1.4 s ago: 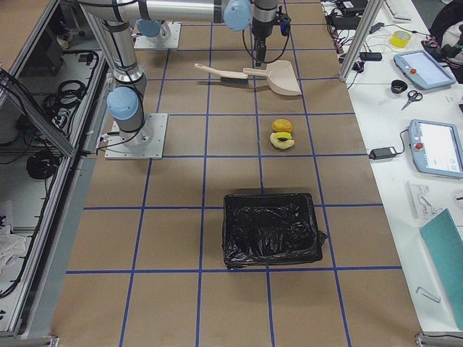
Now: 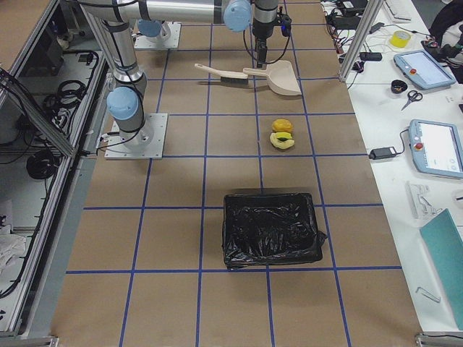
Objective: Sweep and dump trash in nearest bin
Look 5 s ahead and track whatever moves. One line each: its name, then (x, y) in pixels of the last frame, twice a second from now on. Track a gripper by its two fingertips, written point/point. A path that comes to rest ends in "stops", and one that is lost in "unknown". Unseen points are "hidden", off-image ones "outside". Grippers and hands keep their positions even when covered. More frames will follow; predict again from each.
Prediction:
beige dustpan: (280, 77) (280, 77) (280, 77) (280, 77) (280, 77) (280, 77) (283, 77) (290, 79) (298, 81) (302, 103) (300, 126)
beige hand brush with black bristles: (226, 75) (226, 75) (226, 75) (226, 75) (226, 75) (226, 75) (226, 75) (226, 75) (226, 75) (227, 75) (236, 68)
robot's left gripper: outside outside outside/(242, 1) (232, 7)/(230, 17) (222, 28)/(220, 38) (214, 44)/(211, 53) (209, 53)/(205, 63) (205, 59)/(201, 69) (203, 63)/(199, 72) (202, 67)/(201, 71) (209, 63)/(208, 66)
robot's right gripper: (257, 53)/(259, 67) (259, 52)/(261, 66) (265, 52)/(267, 65) (261, 60)/(264, 72) (256, 69)/(259, 81) (253, 69)/(256, 79) (254, 72)/(255, 77) (256, 71)/(257, 75) (270, 80)/(272, 85) (273, 103)/(277, 108) (275, 134)/(281, 138)

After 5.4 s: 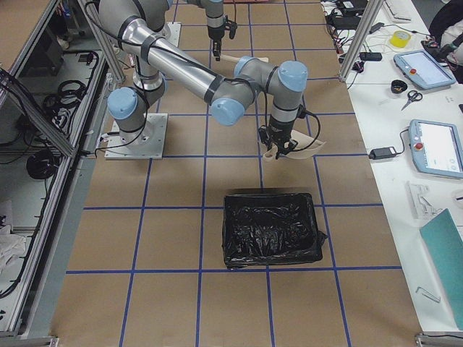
beige dustpan: (297, 145) (291, 151) (284, 156) (277, 162) stops
beige hand brush with black bristles: (245, 61) (260, 69) (275, 78) (291, 87) (290, 100) (288, 113) (281, 122) (274, 129) (267, 136) (261, 138) (256, 136)
robot's left gripper: (219, 57)/(219, 60) (238, 56)/(238, 60) (253, 69)/(254, 72) (262, 85)/(264, 88) (264, 101)/(265, 104) (260, 111)/(261, 114) (254, 119)/(255, 122) (248, 130)/(249, 134) (243, 136)/(244, 139) (234, 141)/(235, 144) (231, 137)/(232, 139)
robot's right gripper: (270, 153)/(277, 158) (268, 172)/(276, 175) (270, 185)/(278, 187) stops

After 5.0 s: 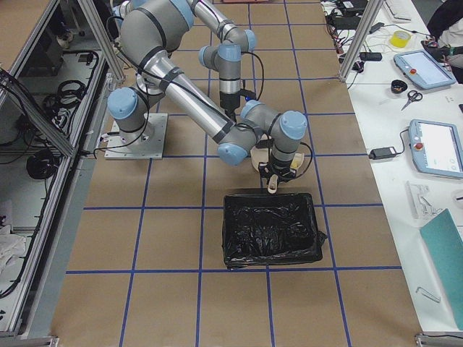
beige dustpan: (277, 163) (277, 162) (278, 161) (279, 157) (280, 153) (282, 150) (279, 158) (271, 185) (262, 211) (255, 225) (256, 230)
beige hand brush with black bristles: (256, 136) (274, 112) (290, 88) (267, 76) (247, 68) (234, 69) (231, 71) (229, 72) (228, 72) stops
yellow and green sponge: (294, 163) (294, 162) (294, 161) (295, 158) (296, 154) (298, 151) (297, 159) (290, 184) (284, 209) (276, 222) hidden
pale yellow crescent slice: hidden hidden hidden hidden hidden hidden (289, 162) (282, 188) (274, 214) hidden hidden
robot's left gripper: (231, 137)/(232, 140) (250, 113)/(251, 116) (260, 82)/(261, 86) (242, 65)/(241, 69) (219, 60)/(219, 63) (208, 61)/(208, 65) (205, 63)/(204, 66) (204, 64)/(203, 67) (202, 64)/(202, 67) (202, 63)/(202, 68) (212, 55)/(211, 63)
robot's right gripper: (268, 183)/(276, 185) (268, 183)/(276, 185) (269, 183)/(277, 184) (269, 180)/(277, 182) (270, 176)/(278, 177) (272, 172)/(280, 174) (267, 184)/(277, 186) (258, 224)/(269, 227) (249, 251)/(260, 253) (238, 259)/(250, 261) (242, 259)/(254, 261)

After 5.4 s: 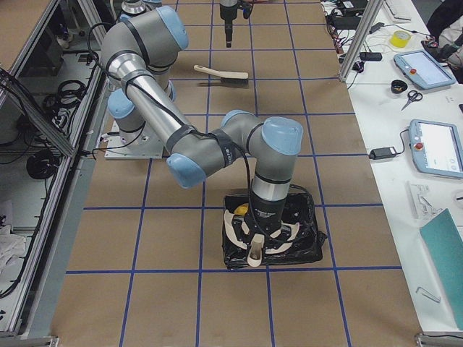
beige dustpan: (261, 234) (271, 217) (287, 192) (313, 150) (313, 118) (302, 91) (291, 70) (284, 72) (280, 74) stops
robot's left gripper: (230, 36)/(230, 46) (251, 11)/(254, 21) outside/(259, 9) outside/(253, 3) outside stops
robot's right gripper: (248, 256)/(260, 260) (248, 251)/(260, 254) (272, 201)/(283, 204) (289, 154)/(298, 157) (292, 110)/(298, 114) (277, 76)/(281, 80) (264, 62)/(265, 67) (258, 65)/(259, 69) (256, 66)/(257, 70) stops

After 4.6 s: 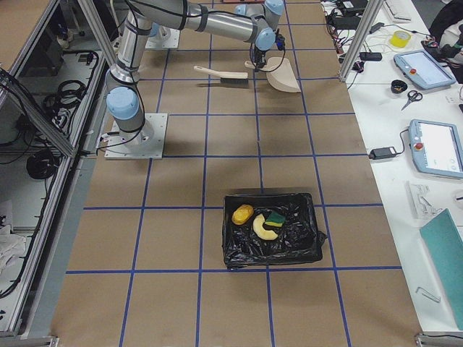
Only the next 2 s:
robot's right gripper: (255, 67)/(256, 72) (256, 68)/(257, 72) (257, 63)/(259, 71) (259, 52)/(262, 65) (268, 47)/(272, 61)

